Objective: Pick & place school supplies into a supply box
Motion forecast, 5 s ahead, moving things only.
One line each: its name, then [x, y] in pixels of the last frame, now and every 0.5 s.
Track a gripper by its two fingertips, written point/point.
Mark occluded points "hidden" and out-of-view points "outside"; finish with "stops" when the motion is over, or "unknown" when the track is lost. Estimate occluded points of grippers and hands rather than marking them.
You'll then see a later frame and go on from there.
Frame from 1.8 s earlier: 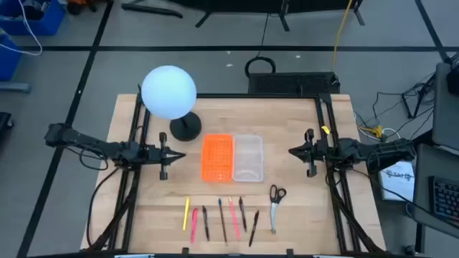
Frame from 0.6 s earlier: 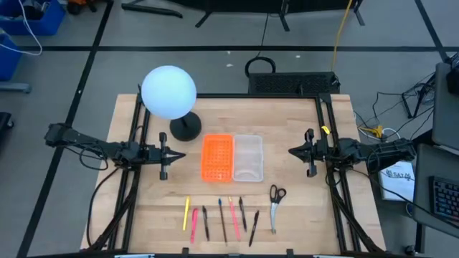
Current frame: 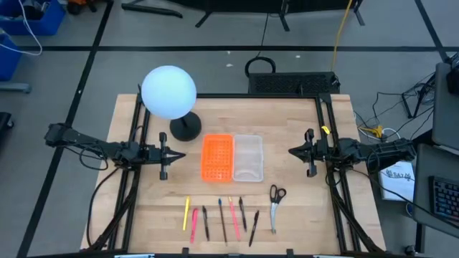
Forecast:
robot's left gripper: [186, 155]/[186, 156] [186, 155]/[186, 156] [186, 155]/[186, 156] [186, 155]/[186, 156] [186, 155]/[186, 156] [186, 155]/[186, 156] [186, 155]/[186, 156] [186, 158]/[186, 158] [195, 178]/[195, 178] [192, 209]/[192, 210] [184, 214]/[186, 215]

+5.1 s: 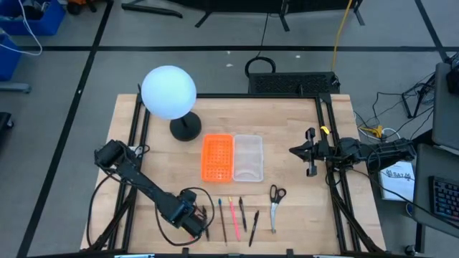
yellow marker: hidden hidden hidden hidden hidden [199, 194] [240, 166] [240, 150] [246, 152] [248, 156] [247, 159]
robot's left gripper: [181, 213]/[184, 216] [179, 210]/[188, 215] [180, 209]/[189, 213] [184, 210]/[190, 213] [186, 209]/[188, 210] [203, 193]/[204, 193] [240, 163]/[241, 164] [240, 148]/[241, 148] [241, 149]/[242, 149] [246, 155]/[247, 155] [246, 159]/[247, 159]

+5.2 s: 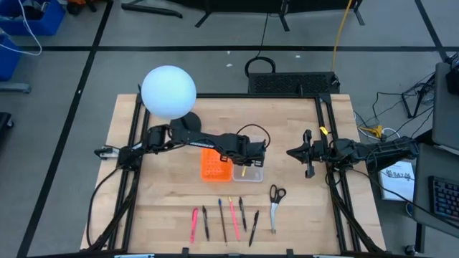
robot's left gripper: [245, 160]/[247, 161] [245, 160]/[246, 160] [244, 163]/[246, 164] [244, 164]/[246, 164] [243, 163]/[249, 164] [242, 142]/[244, 146] [214, 156]/[214, 157] [198, 157]/[198, 157] [194, 163]/[194, 163] stops

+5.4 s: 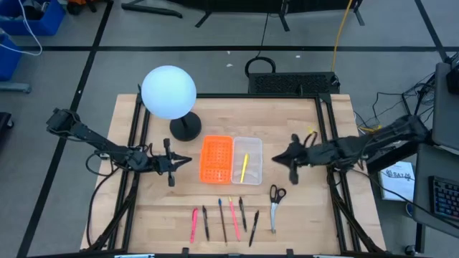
black-handled scissors: [275, 206] [275, 206] [275, 206] [275, 206] [275, 206] [275, 206] [275, 206] [278, 206] [278, 204] [275, 196] [268, 170]
robot's right gripper: [271, 158]/[271, 158] [270, 189]/[270, 189] [283, 190]/[283, 190] [273, 186]/[278, 185] [270, 192]/[276, 192] [274, 192]/[280, 192] [275, 192]/[281, 192] [277, 190]/[282, 187] [280, 192]/[281, 192] [269, 192]/[270, 192] [254, 156]/[255, 156]

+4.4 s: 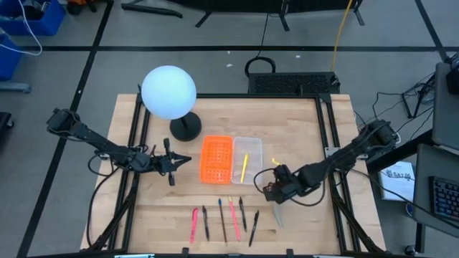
black-handled scissors: [276, 201] [269, 175] [262, 149] [259, 147] [255, 155] [253, 162] stops
robot's right gripper: [272, 191]/[273, 191] [255, 167]/[256, 167] [253, 139]/[254, 139] [252, 143]/[253, 143] [251, 147]/[252, 147] [251, 150]/[253, 150] [248, 147]/[251, 146] [257, 137]/[259, 136] [269, 138]/[269, 138] [273, 145]/[273, 145] [281, 152]/[281, 152]

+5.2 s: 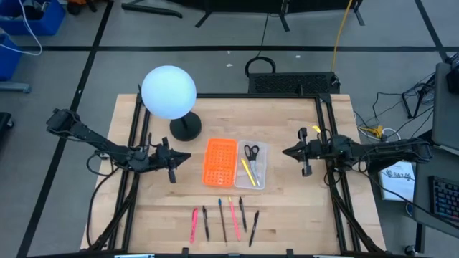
thick pink pen: [194, 225] [194, 225] [194, 225] hidden hidden hidden [194, 221] [203, 207] [240, 177] [249, 166] [249, 166]
robot's left gripper: [191, 155]/[191, 156] [190, 169]/[191, 169] [186, 218]/[186, 218] [185, 227]/[191, 231] [187, 223]/[195, 229] [189, 224]/[196, 229] [190, 223]/[191, 224] [202, 209]/[203, 209] [242, 175]/[243, 176] [249, 168]/[250, 168] [248, 168]/[249, 168]

